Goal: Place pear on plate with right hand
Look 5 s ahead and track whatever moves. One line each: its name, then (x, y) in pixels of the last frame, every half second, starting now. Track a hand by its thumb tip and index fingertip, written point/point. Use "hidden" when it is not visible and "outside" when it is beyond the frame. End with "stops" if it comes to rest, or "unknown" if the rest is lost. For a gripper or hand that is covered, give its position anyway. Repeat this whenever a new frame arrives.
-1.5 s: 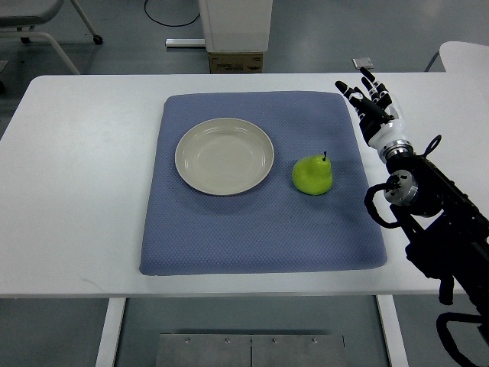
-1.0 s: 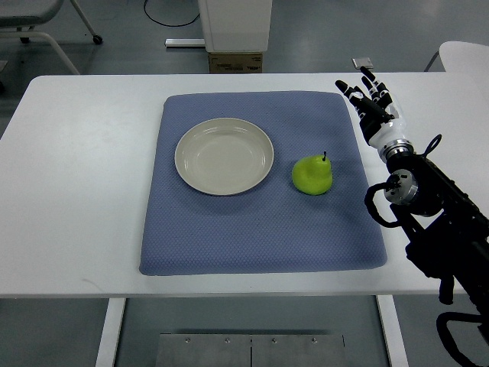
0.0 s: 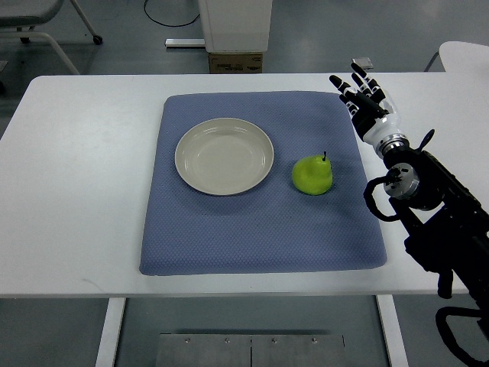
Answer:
green pear: (313, 175) (313, 175) (313, 175) (313, 175) (313, 175) (313, 175) (313, 175) (313, 175) (308, 176) (295, 151) (238, 126)
right robot hand: (331, 77)/(353, 65) (333, 78)/(354, 65) (346, 88)/(365, 60) (335, 120)/(347, 81) (324, 153)/(329, 102) (312, 180)/(312, 121) (299, 190)/(300, 132) (304, 191)/(302, 142) (300, 189)/(298, 147) (286, 163)/(285, 123) (229, 139)/(227, 94)

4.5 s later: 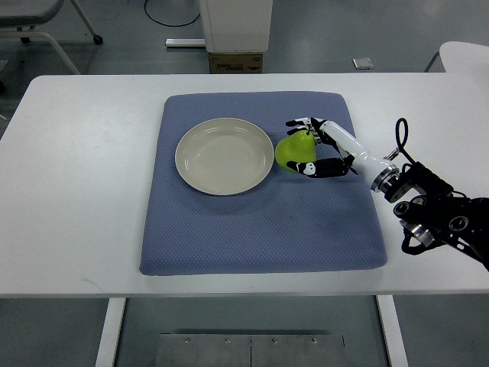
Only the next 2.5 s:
green pear: (296, 152) (239, 125) (207, 141) (230, 152) (228, 154) (226, 155)
right robot hand: (287, 164)/(287, 124) (230, 138)/(228, 94) (198, 154)/(195, 110) (222, 162)/(223, 119) (229, 156)/(239, 103) (235, 150)/(254, 86)

